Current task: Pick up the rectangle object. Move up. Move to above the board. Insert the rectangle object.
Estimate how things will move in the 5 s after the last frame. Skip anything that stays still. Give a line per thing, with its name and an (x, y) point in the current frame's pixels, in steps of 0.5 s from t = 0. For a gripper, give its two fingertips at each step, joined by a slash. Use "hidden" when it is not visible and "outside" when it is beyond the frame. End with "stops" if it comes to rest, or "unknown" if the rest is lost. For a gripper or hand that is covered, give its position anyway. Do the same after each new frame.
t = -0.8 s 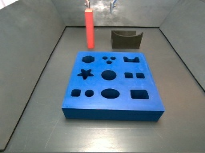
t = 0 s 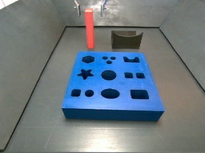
red rectangular block: (90, 28) (89, 28) (89, 28) (89, 28) (88, 28) (88, 28) (87, 28) (87, 28) (87, 28) (86, 27) (86, 26)
gripper: (102, 16)/(82, 17) (100, 20)/(80, 20) (92, 23)/(83, 23) stops

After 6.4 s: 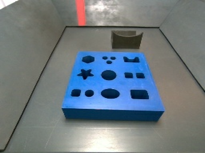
red rectangular block: (81, 9) (79, 5) hidden hidden (87, 3) (97, 8) (108, 13) (118, 18) (127, 26) (136, 35) (145, 43)
gripper: outside outside outside outside outside outside outside outside (147, 2)/(125, 3) (158, 26)/(136, 27) (157, 33)/(135, 34)

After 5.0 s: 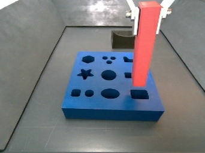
red rectangular block: (145, 43) (143, 47) (147, 47) (149, 47) (145, 49) (141, 50) (141, 52) (145, 51) (148, 53) (151, 56) (149, 60)
gripper: (157, 33)/(135, 34) (156, 38)/(134, 38) (161, 38)/(138, 36) (168, 40)/(146, 37) (159, 42)/(141, 35) (151, 50)/(138, 40) (148, 51)/(140, 40) (150, 51)/(146, 39) (153, 52)/(149, 41) (159, 57)/(154, 45) (157, 60)/(152, 48)

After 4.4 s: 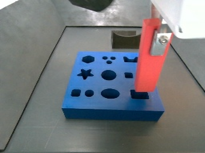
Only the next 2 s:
red rectangular block: (152, 55) (150, 59) (148, 63) (146, 67) (142, 76)
gripper: (157, 55)/(152, 43) (157, 60)/(152, 48) (155, 62)/(150, 51) (153, 68)/(148, 57) (147, 79)/(144, 66)

